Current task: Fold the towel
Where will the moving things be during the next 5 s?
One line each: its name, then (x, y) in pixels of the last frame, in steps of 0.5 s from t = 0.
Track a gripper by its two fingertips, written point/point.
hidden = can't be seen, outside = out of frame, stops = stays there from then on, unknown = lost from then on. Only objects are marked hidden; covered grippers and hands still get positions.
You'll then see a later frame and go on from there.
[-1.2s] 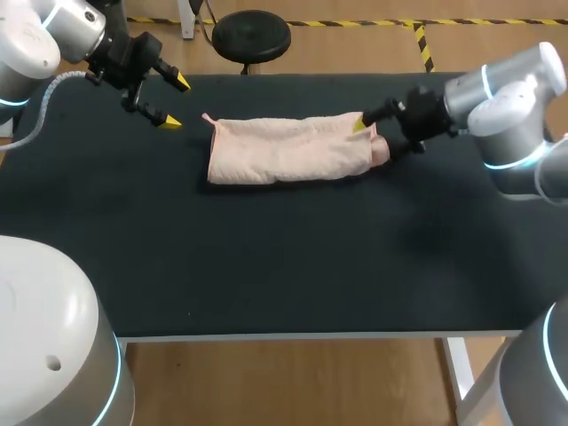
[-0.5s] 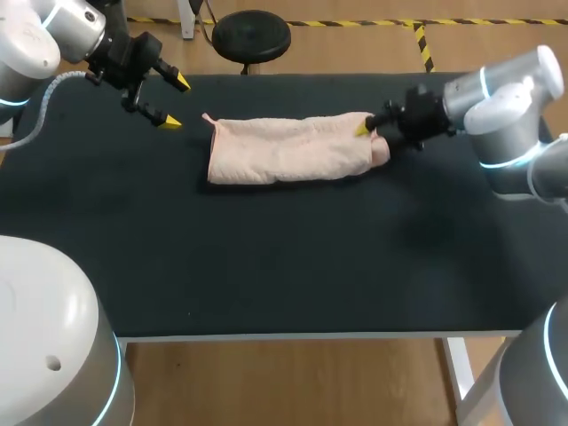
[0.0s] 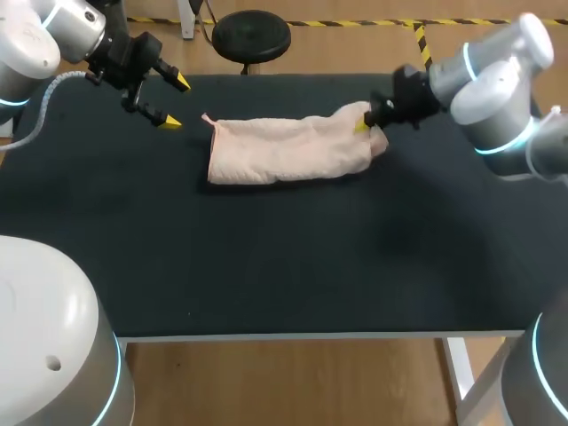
pink towel: (296, 146) (288, 146) (281, 146) (274, 148) (268, 150) stops
robot's right gripper: (356, 130)/(357, 131) (335, 116)/(337, 117) (302, 115)/(304, 115) (272, 123)/(273, 123) (253, 127)/(254, 126) (239, 143)/(240, 142) (225, 147)/(240, 136) (237, 127)/(269, 109) (263, 105)/(301, 100) (282, 104)/(321, 108) (285, 112)/(322, 123)

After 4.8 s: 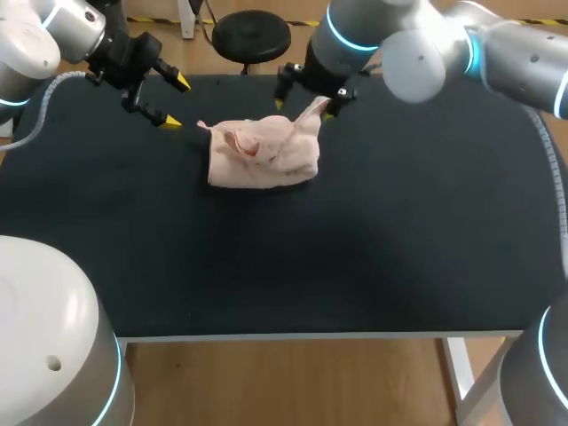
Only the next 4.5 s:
pink towel: (266, 151) (265, 151) (264, 151) (263, 152) (257, 151) stops
robot's right gripper: (281, 106)/(319, 117) (290, 114)/(324, 124) (297, 118)/(305, 120) (288, 117)/(289, 117) (267, 122)/(268, 122) (244, 135)/(244, 135) (231, 148)/(232, 148) (231, 152)/(241, 147) (239, 139)/(266, 126) (280, 107)/(307, 101)

